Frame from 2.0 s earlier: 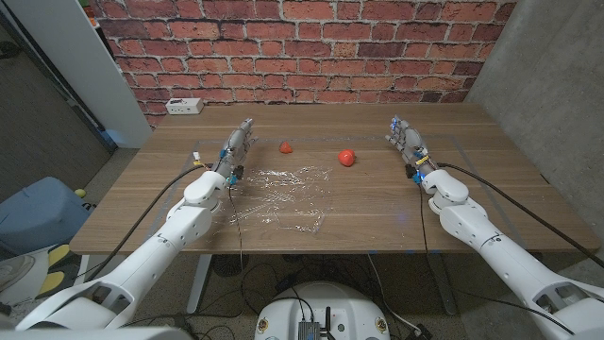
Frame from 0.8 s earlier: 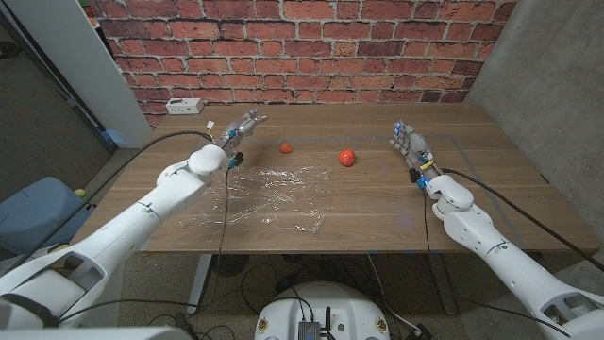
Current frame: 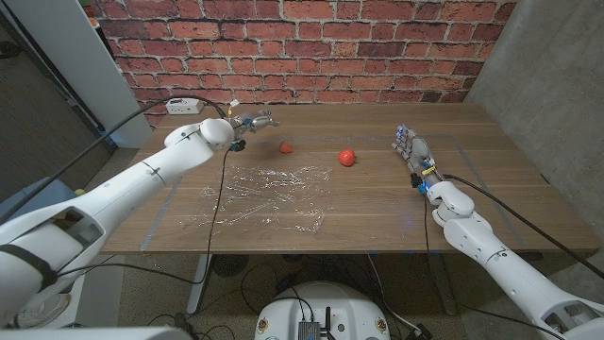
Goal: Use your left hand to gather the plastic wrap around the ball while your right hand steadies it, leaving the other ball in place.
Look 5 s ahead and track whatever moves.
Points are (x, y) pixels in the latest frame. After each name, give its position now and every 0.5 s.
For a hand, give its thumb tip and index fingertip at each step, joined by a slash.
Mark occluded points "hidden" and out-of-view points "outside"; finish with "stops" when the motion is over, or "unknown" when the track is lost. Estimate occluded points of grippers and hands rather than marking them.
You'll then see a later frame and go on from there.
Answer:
left robot hand: (279, 124)/(270, 113) (284, 132)/(278, 123) (280, 138)/(281, 127) (281, 142)/(285, 131) (282, 144)/(288, 137) (282, 147)/(291, 148) (282, 148)/(291, 154) (281, 150)/(291, 157) (279, 151)/(288, 156) (276, 152)/(286, 155) (279, 147)/(290, 149)

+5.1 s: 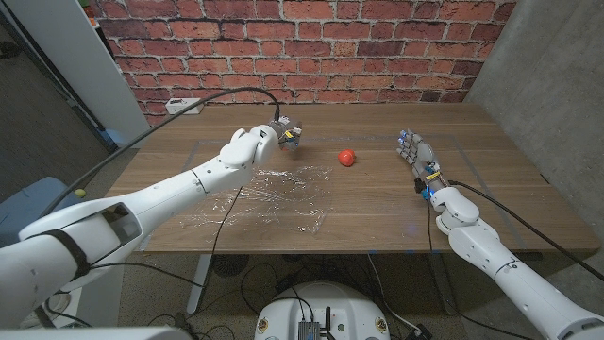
small red strawberry-shaped ball: (282, 144) hidden hidden hidden hidden hidden hidden (270, 190) stops
left robot hand: (279, 146)/(291, 147) (286, 146)/(298, 149) (289, 153)/(300, 156) (289, 162)/(300, 165) (282, 171)/(293, 174) (275, 179)/(286, 181) (270, 186)/(280, 189) (265, 188)/(274, 193) (263, 187)/(273, 195) (256, 181)/(265, 184) (246, 173)/(253, 167)
right robot hand: (397, 150)/(403, 132) (397, 151)/(402, 133) (397, 155)/(401, 137) (394, 158)/(397, 140) (389, 161)/(392, 142) (386, 160)/(389, 141) (384, 158)/(388, 139) (383, 156)/(388, 138) (383, 155)/(387, 136) (379, 155)/(381, 138) (374, 156)/(371, 143)

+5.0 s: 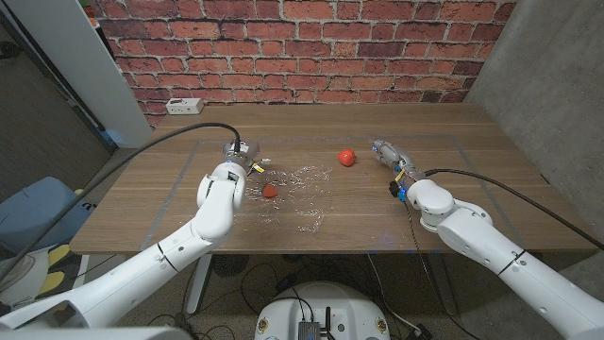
clear plastic wrap: (263, 199) (263, 199) (263, 199) (263, 199) (263, 199) (264, 199) (266, 198) (270, 198) (275, 198) (281, 196) (287, 195)
left robot hand: (247, 173)/(255, 167) (230, 172)/(233, 167) (223, 173)/(217, 168) (222, 175)/(214, 171) (221, 175)/(213, 171) (222, 175)/(217, 172) (225, 175)/(221, 173) (241, 173)/(242, 174) (256, 171)/(262, 173) (267, 167)/(274, 168) (277, 161)/(284, 162)
right robot hand: (375, 156)/(372, 144) (369, 155)/(363, 144) (361, 157)/(355, 148) (358, 159)/(352, 149) (357, 159)/(350, 150) (357, 159)/(351, 149) (358, 159)/(353, 148) (359, 161)/(354, 152) (358, 168)/(352, 161) (355, 175)/(349, 169) (352, 180)/(347, 173)

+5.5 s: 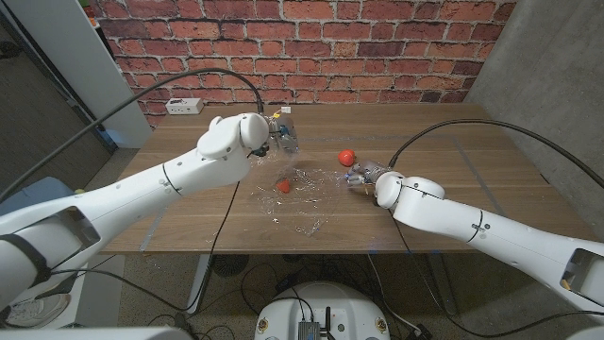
small red strawberry-shaped ball: (284, 186) (287, 186) (291, 187) (295, 188) (302, 188) (310, 188) (318, 187) stops
clear plastic wrap: (293, 193) (299, 193) (304, 193) (309, 194) (317, 193) (325, 192) (336, 191) (336, 191) (339, 190) stops
left robot hand: (288, 155)/(295, 155) (300, 155)/(307, 155) (311, 159)/(319, 159) (323, 163)/(331, 162) (337, 165)/(346, 160) (350, 167)/(360, 157) (359, 173)/(370, 157) (363, 178)/(370, 162) (354, 173)/(366, 160) (344, 171)/(360, 159) (327, 180)/(346, 162)
right robot hand: (350, 185)/(346, 178) (350, 184)/(346, 176) (354, 167)/(356, 154) (359, 151)/(366, 134) (364, 144)/(372, 125) (368, 137)/(377, 117) (368, 134)/(377, 114) (367, 133)/(375, 114) (364, 134)/(372, 115) (360, 138)/(367, 119) (352, 154)/(356, 133)

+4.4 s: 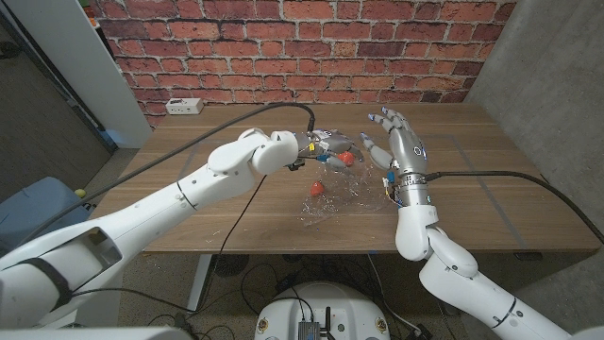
left robot hand: (347, 169)/(362, 159) (330, 178)/(349, 161) (314, 188)/(334, 165) (302, 193)/(325, 172) (290, 198)/(316, 178) (284, 203)/(310, 184) (281, 210)/(308, 192) (283, 214)/(309, 197) (288, 216)/(308, 201) (292, 216)/(307, 203) (295, 213)/(306, 204)
right robot hand: (361, 135)/(369, 116) (354, 151)/(358, 130) (345, 167)/(347, 145) (337, 173)/(340, 152) (329, 179)/(332, 158) (322, 182)/(326, 162) (320, 181)/(323, 162) (319, 179)/(322, 160) (319, 178)/(322, 158) stops

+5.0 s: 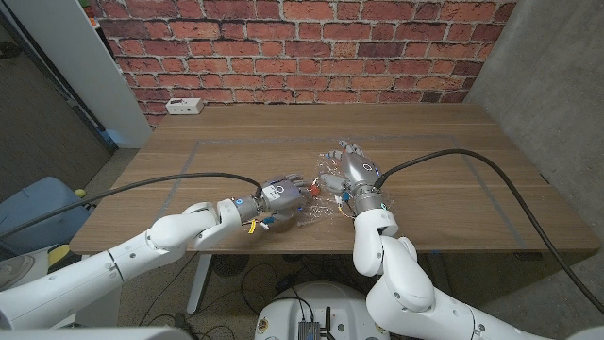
small red strawberry-shaped ball: (314, 190) (314, 191) (314, 188) (316, 182) (318, 180) (320, 178) (326, 176) stops
left robot hand: (295, 213)/(306, 204) (303, 205)/(310, 196) (307, 182)/(311, 178) (312, 164)/(318, 160) (325, 157)/(329, 152) (334, 161)/(340, 156) (341, 168)/(347, 161) (346, 171)/(355, 160) (348, 165)/(360, 150) (345, 159)/(355, 144) (344, 163)/(351, 149)
right robot hand: (320, 176)/(320, 155) (321, 170)/(325, 148) (323, 165)/(329, 142) (328, 158)/(335, 134) (334, 150)/(343, 127) (340, 144)/(350, 124) stops

